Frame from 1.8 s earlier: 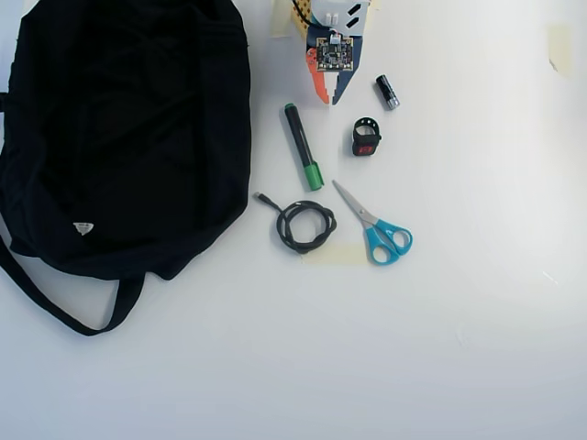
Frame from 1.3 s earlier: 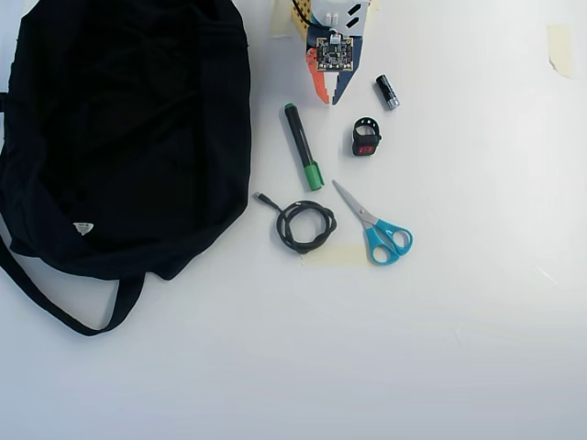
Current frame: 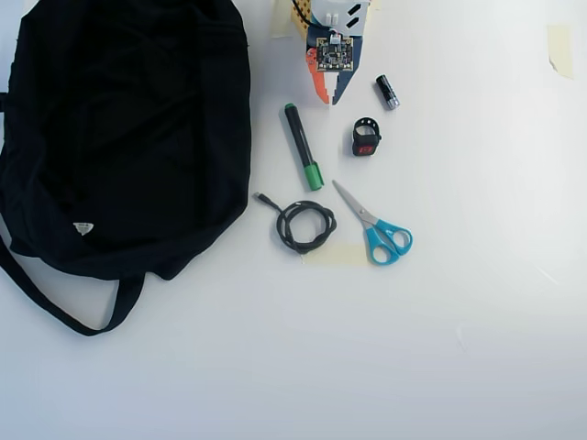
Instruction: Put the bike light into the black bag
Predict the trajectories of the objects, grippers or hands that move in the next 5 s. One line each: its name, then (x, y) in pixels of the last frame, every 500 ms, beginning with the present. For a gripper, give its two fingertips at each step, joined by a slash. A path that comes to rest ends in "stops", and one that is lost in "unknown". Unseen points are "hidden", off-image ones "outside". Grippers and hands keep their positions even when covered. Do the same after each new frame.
gripper: (331, 99)/(331, 99) (331, 99)/(331, 99) (343, 114)/(343, 114) (385, 126)/(385, 126) (379, 165)/(379, 165) (369, 175)/(369, 175) (367, 165)/(367, 165) (387, 127)/(387, 127) (389, 133)/(389, 133) (384, 123)/(384, 123) (381, 128)/(381, 128)

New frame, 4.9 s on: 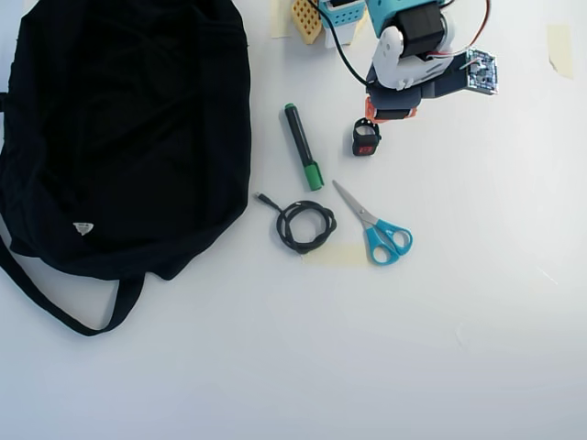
gripper: (381, 125)/(381, 125) (381, 133)/(381, 145) (380, 141)/(380, 161) (376, 139)/(376, 167) (373, 138)/(373, 167) (373, 138)/(372, 169) (371, 136)/(370, 167) (367, 139)/(366, 169) (363, 139)/(361, 169) (364, 145)/(363, 164) (365, 145)/(364, 151)

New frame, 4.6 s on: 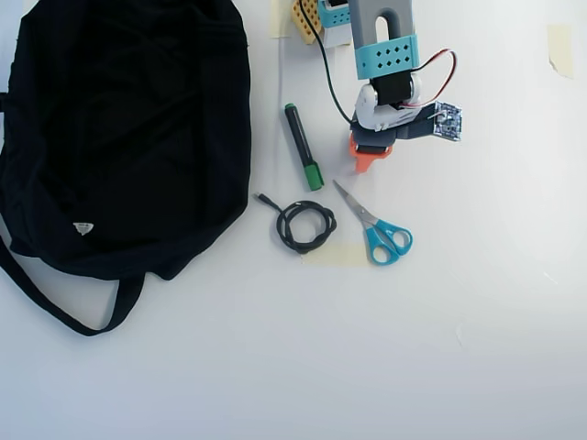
black bike light with red lens and strap: hidden hidden hidden hidden (430, 94) (383, 101) (304, 113) (225, 124) (117, 74) (122, 77) (129, 84)
gripper: (364, 145)/(363, 159) (365, 145)/(364, 151) (383, 134)/(382, 141) (401, 120)/(400, 127) (415, 113)/(415, 120) (411, 124)/(408, 130) (351, 159)/(345, 162) (226, 144)/(217, 143) (86, 61)/(77, 55) (115, 75)/(88, 58) (288, 68)/(287, 68)

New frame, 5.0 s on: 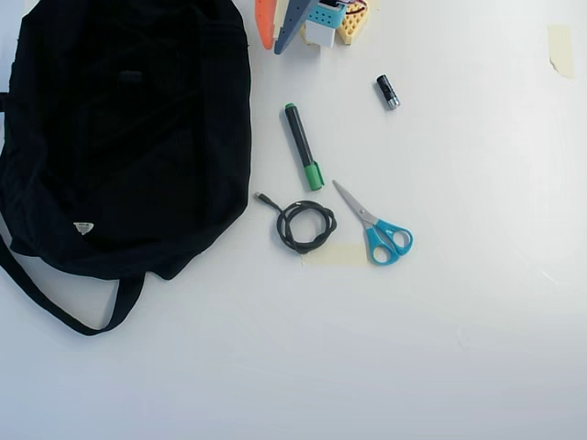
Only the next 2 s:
gripper: (288, 68)/(287, 68) (328, 112)/(328, 112) (331, 106)/(331, 106) (330, 100)/(330, 100) (330, 100)/(330, 100)

